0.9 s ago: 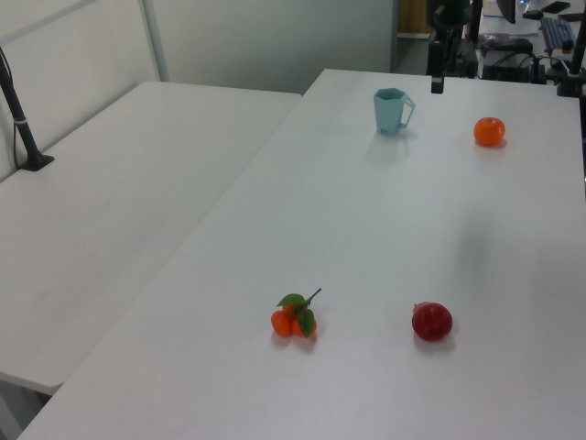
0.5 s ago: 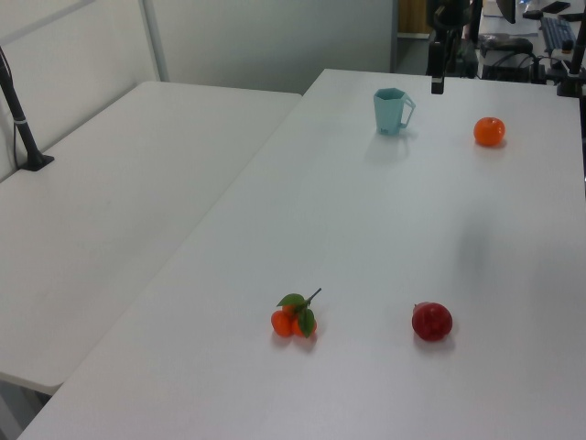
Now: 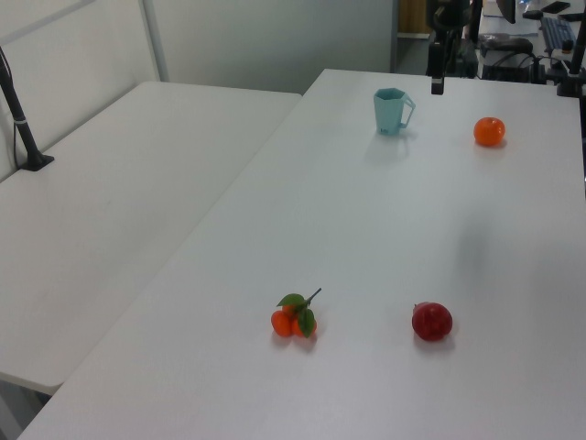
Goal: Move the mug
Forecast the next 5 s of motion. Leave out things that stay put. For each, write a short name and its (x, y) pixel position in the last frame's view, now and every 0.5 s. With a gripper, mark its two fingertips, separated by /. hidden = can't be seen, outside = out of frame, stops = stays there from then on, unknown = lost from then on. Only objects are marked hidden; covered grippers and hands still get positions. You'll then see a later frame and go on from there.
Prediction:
light blue hexagonal mug: (392, 111) (392, 111) (392, 111) (392, 111) (392, 111) (391, 112) (390, 111) (388, 110) (373, 116) (380, 140) (405, 183)
gripper: (448, 73)/(437, 93) (446, 74)/(435, 94) (445, 69)/(431, 86) (438, 81)/(425, 98) (422, 100)/(410, 117) (414, 111)/(406, 122) (411, 115)/(408, 120) (410, 116)/(406, 120) (393, 122)/(388, 126) (399, 144)/(394, 148) (433, 191)/(428, 196)

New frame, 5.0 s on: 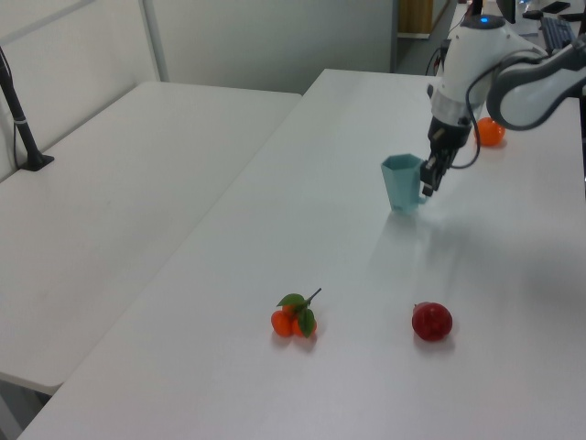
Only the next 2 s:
light blue hexagonal mug: (405, 182) (416, 195) stops
gripper: (431, 189)/(426, 193) (443, 201)/(436, 209) (455, 166)/(439, 191) (463, 90)/(452, 113) (467, 57)/(457, 77)

